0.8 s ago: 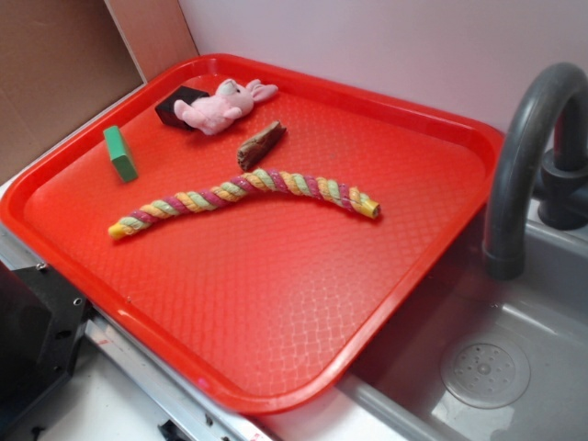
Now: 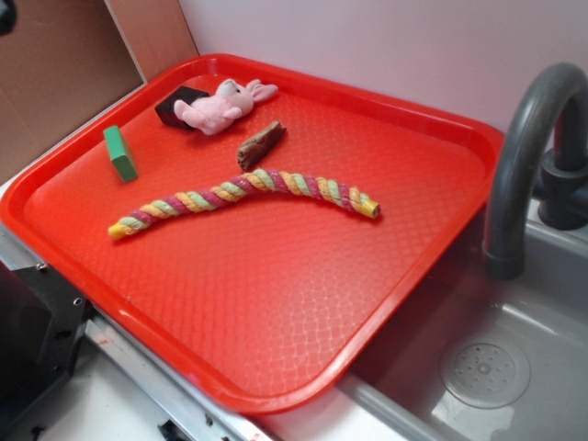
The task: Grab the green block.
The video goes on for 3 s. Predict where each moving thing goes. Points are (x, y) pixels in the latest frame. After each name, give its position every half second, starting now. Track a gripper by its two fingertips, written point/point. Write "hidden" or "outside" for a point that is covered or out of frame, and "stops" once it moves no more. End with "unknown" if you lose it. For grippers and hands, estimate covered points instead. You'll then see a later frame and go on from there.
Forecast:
green block: (120, 154) (120, 154) (120, 154) (120, 154) (120, 154) (129, 152) (134, 151)
robot's right gripper: outside (13, 78)/(88, 56) (49, 102)/(117, 81) (81, 136)/(144, 119) (98, 150)/(157, 133) (127, 161)/(159, 152) (132, 148)/(163, 141)

